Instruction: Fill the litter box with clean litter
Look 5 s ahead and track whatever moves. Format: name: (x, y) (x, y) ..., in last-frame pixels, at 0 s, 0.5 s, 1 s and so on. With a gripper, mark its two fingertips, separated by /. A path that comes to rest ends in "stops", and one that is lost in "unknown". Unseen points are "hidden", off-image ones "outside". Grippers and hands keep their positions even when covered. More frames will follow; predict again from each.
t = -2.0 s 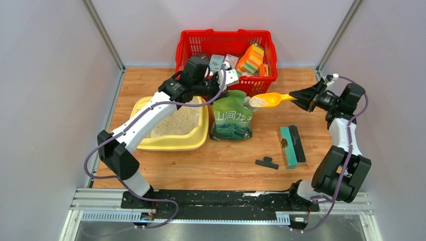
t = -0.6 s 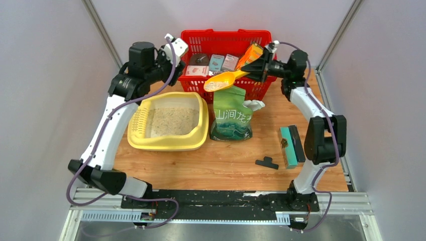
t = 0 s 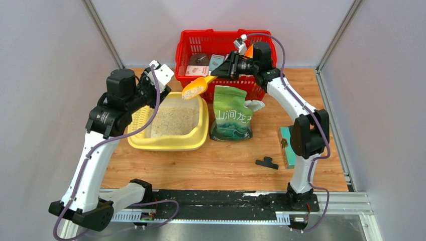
yellow plastic scoop: (198, 87) (181, 97) (178, 83) (222, 61) (261, 80) (259, 106) (256, 107) (253, 109) hidden hidden hidden
robot's left gripper: (158, 82)/(167, 91) (151, 91)/(161, 101) (155, 96)/(164, 106) (199, 85)/(203, 97) (225, 83)/(227, 92) (228, 102)/(228, 102) (228, 101)/(228, 101) (230, 95)/(230, 95) (232, 95)/(232, 95) (235, 94)/(235, 94) (235, 95)/(235, 95)
robot's right gripper: (211, 74)/(212, 76) (186, 87)/(189, 87) (172, 83)/(175, 81) (241, 36)/(245, 33) (269, 88)/(273, 85) (263, 100)/(266, 97) (258, 101)/(262, 99) (254, 103)/(258, 103) (251, 111)/(256, 111) (249, 110)/(252, 111) (250, 106)/(252, 108)

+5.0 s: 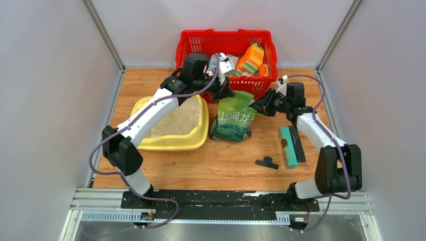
yellow plastic scoop: hidden (250, 107) (259, 104) (262, 103) (265, 101) (266, 104) (264, 102) (264, 103) (265, 102) (267, 100) (269, 98)
robot's right gripper: (249, 106)/(251, 108) (262, 100)/(263, 102) (273, 96)/(274, 98) (277, 94)/(278, 97) (282, 92)/(282, 95) (280, 97)/(280, 99) (281, 94)/(281, 96) (280, 96)/(279, 98) (284, 92)/(283, 95) (286, 92)/(285, 94) (288, 90)/(287, 93)

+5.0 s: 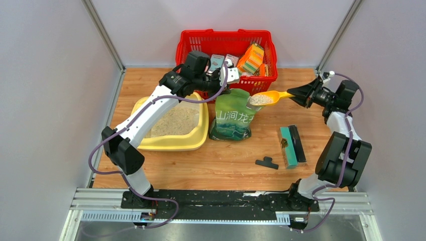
yellow plastic scoop: (269, 98) (270, 96) (271, 92) (265, 89) (259, 86) (253, 82) (218, 87) (193, 91) (175, 95) (176, 85) (205, 63)
robot's left gripper: (230, 92)/(230, 92) (229, 90)/(229, 90) (229, 88)/(229, 88) (229, 84)/(229, 84) (227, 70)/(230, 78) (211, 66)/(216, 75) (178, 70)/(184, 79) (165, 88)/(171, 98) (154, 103)/(162, 113) (161, 108)/(169, 118) (189, 96)/(193, 106)
robot's right gripper: (288, 90)/(287, 93) (289, 88)/(288, 91) (291, 85)/(290, 88) (292, 84)/(291, 87) (288, 82)/(286, 85) (275, 76)/(274, 80) (233, 77)/(232, 80) (199, 72)/(200, 74) (184, 86)/(186, 85) (175, 82)/(178, 79) (215, 46)/(218, 43)

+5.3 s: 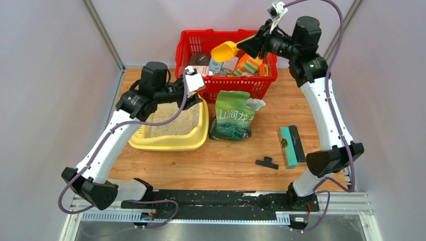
yellow plastic scoop: (228, 50) (273, 72) (269, 93) (262, 99) (256, 107) (254, 107) (252, 109) hidden hidden hidden (245, 109)
robot's left gripper: (200, 89)/(203, 100) (231, 93)/(231, 103) (233, 102)/(233, 104) (235, 99)/(235, 99) stops
robot's right gripper: (238, 45)/(240, 42) (280, 64)/(284, 62) (276, 85)/(280, 83) (270, 91)/(272, 87) (259, 100)/(262, 97) (255, 97)/(259, 97) (253, 101)/(257, 101) (247, 103)/(252, 104) (245, 106)/(249, 106) (243, 105)/(246, 106) (251, 101)/(253, 104)

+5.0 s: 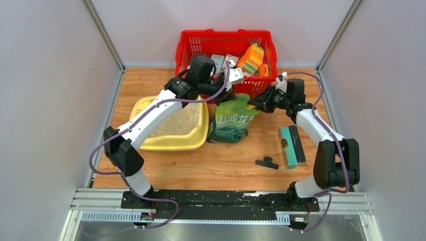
yellow plastic scoop: (244, 110) (260, 103) (264, 100) (268, 102) (271, 102) (271, 100) (272, 99) (274, 97) (276, 95) (278, 87) (274, 85)
robot's left gripper: (237, 98)/(237, 98) (238, 95)/(238, 95) (239, 94)/(239, 94) (239, 94)/(239, 94) (238, 93)/(238, 93) (238, 92)/(238, 92) (238, 92)/(238, 92) (237, 91)/(237, 91) (239, 77)/(240, 83) (236, 71)/(238, 80) (217, 70)/(220, 79)
robot's right gripper: (249, 102)/(251, 104) (272, 93)/(272, 96) (278, 88)/(278, 91) (281, 92)/(281, 95) (288, 91)/(287, 94) (289, 89)/(288, 92) (290, 88)/(289, 92) (293, 87)/(292, 91) (294, 86)/(292, 89) (297, 77)/(295, 81) (293, 74)/(292, 78)

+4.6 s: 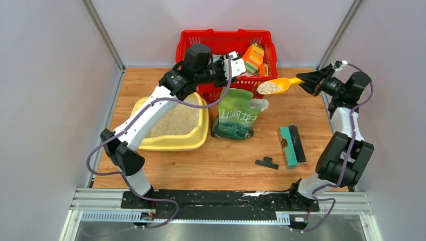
yellow plastic scoop: (278, 85) (272, 85) (257, 83) (223, 90) (187, 97) (179, 103) (170, 103) (213, 93) (277, 79) (313, 98) (300, 113)
robot's left gripper: (233, 68)/(235, 77) (213, 74)/(216, 83) (197, 88)/(200, 97) (179, 114)/(182, 123) (174, 128)/(177, 136) (172, 135)/(175, 144) (174, 139)/(176, 148) (180, 136)/(182, 145) (206, 106)/(209, 115) (224, 88)/(226, 98) (232, 94)/(233, 100)
robot's right gripper: (297, 75)/(296, 78) (289, 74)/(288, 78) (274, 71)/(273, 74) (234, 76)/(234, 79) (195, 80)/(196, 83) (185, 86)/(187, 87) (169, 91)/(172, 91) (177, 74)/(180, 72) (272, 35)/(277, 34) (320, 94)/(325, 95) (305, 101)/(309, 103)

